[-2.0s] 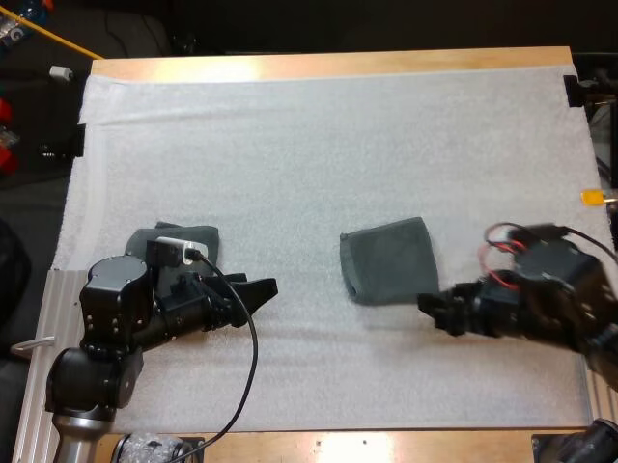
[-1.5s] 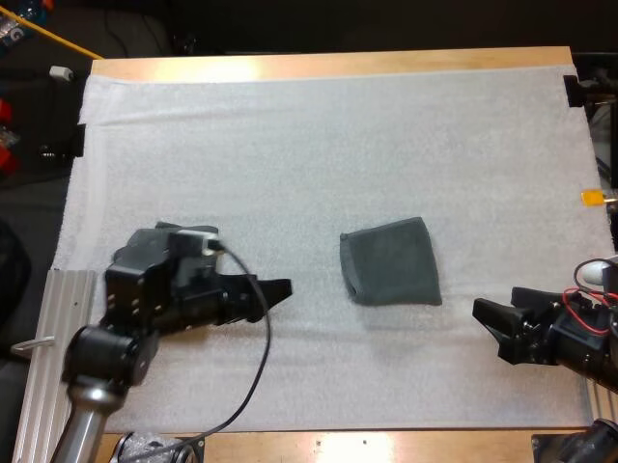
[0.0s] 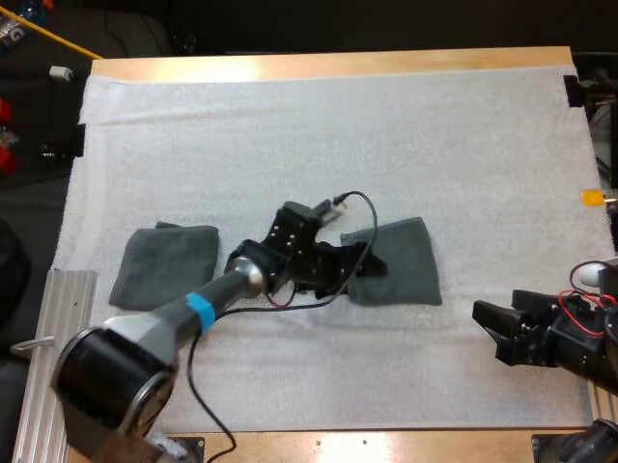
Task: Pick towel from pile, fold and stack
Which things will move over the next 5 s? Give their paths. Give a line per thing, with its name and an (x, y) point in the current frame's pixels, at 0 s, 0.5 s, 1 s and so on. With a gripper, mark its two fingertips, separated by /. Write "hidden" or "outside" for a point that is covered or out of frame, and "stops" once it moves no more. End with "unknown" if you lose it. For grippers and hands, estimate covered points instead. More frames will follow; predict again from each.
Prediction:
folded dark gray towel: (389, 262) (402, 263) (397, 267) (340, 274) (208, 255) (173, 252) (166, 256) stops
robot's left gripper: (365, 285)/(394, 262) (395, 294)/(420, 277) (403, 286)/(404, 286) (331, 282)/(332, 282) (201, 244)/(203, 245) (153, 253)/(154, 253) (124, 252)/(160, 257) (133, 249)/(171, 252) (159, 272)/(192, 269) (156, 225)/(190, 220) (162, 232)/(194, 227)
robot's right gripper: (473, 308)/(511, 286) (475, 315)/(514, 292) (478, 320)/(516, 298) (478, 320)/(516, 298) (478, 320)/(516, 298) (478, 320)/(516, 298) (478, 320)/(516, 298) (476, 315)/(514, 293) (466, 317)/(501, 292) stops

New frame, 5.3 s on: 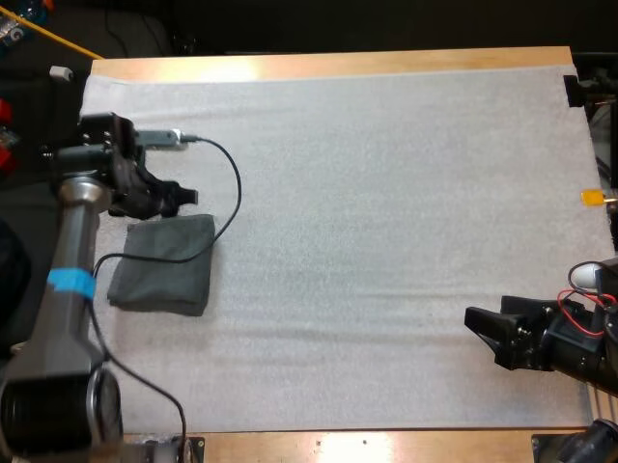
robot's left gripper: (145, 194)/(180, 188) (135, 183)/(174, 177) (125, 204)/(166, 199) (144, 210)/(187, 212) (149, 266)/(191, 270) (132, 350)/(177, 360) (133, 394)/(177, 404) (140, 364)/(184, 374) (158, 335)/(198, 346) (159, 335)/(199, 345) (153, 334)/(194, 343)
robot's right gripper: (465, 314)/(501, 291) (468, 289)/(509, 269) (468, 241)/(511, 224) (549, 245)/(597, 237) (589, 274)/outside outside outside (614, 330)/outside (579, 321)/outside (570, 328)/outside (562, 330)/(613, 321)

